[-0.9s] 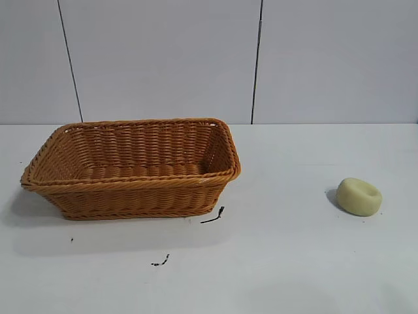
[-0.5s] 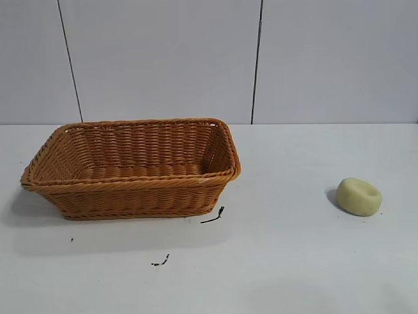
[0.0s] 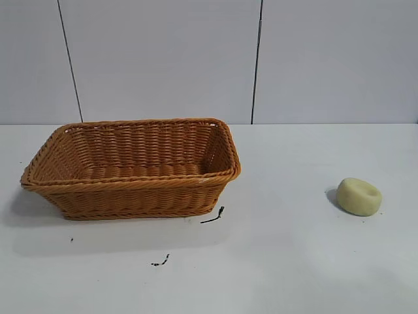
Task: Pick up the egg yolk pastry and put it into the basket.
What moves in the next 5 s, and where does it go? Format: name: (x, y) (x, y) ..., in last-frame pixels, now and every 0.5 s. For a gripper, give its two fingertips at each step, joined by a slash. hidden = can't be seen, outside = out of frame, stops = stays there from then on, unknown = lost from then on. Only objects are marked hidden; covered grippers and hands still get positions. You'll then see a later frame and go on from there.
pale yellow egg yolk pastry: (359, 197) (359, 197) (359, 197) (359, 197) (359, 197) (359, 197) (360, 189) (373, 112) (321, 72) (232, 85) (181, 123)
robot's right gripper: outside outside (371, 126)/(415, 126) (334, 168)/(372, 166) (330, 196)/(367, 194) (332, 203)/(363, 202) (348, 198)/(354, 197) (358, 120)/(365, 119) (317, 77)/(324, 77) (183, 89)/(189, 89) (140, 150)/(146, 149)

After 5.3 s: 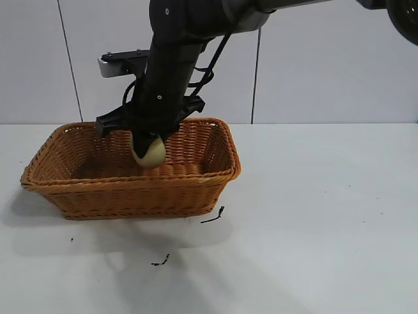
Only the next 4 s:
pale yellow egg yolk pastry: (148, 148) (148, 168) stops
robot's right gripper: (139, 154)/(145, 153) (119, 144)/(153, 137) (180, 76)/(211, 76) (305, 77)/(335, 77) (336, 75)/(368, 75) (401, 49)/outside outside stops

